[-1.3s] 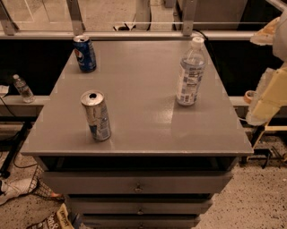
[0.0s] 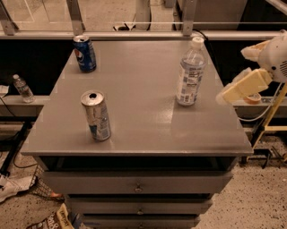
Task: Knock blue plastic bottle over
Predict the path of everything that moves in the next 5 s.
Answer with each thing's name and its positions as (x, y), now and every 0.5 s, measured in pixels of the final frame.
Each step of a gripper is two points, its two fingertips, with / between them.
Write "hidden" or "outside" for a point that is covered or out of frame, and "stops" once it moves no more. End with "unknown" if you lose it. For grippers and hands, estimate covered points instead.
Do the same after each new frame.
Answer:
clear plastic water bottle with blue and white label: (191, 74) (191, 74) (191, 74) (191, 74) (185, 73) (181, 73) (183, 68) (183, 62) (175, 66) (168, 76) (169, 83)
robot gripper with yellow fingers: (220, 99)/(242, 52) (205, 95)/(225, 54) (190, 91)/(209, 55) (176, 88)/(192, 57) (162, 82)/(177, 58) (163, 76)/(172, 62) (167, 72)/(174, 59) (169, 71)/(170, 54) (166, 79)/(161, 60) (164, 93)/(154, 73) (169, 102)/(155, 83)

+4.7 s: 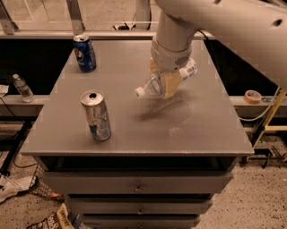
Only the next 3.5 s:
clear plastic water bottle with blue and white label: (168, 79) (170, 85) (172, 86) (172, 86) (170, 87) (167, 89) stops
robot gripper with yellow fingers: (166, 98)/(154, 78) (171, 103)/(155, 85) (174, 105)/(157, 87) (174, 105)/(157, 87) (178, 107)/(152, 83) (185, 109)/(146, 76) (191, 108)/(149, 68) (208, 107)/(173, 58)

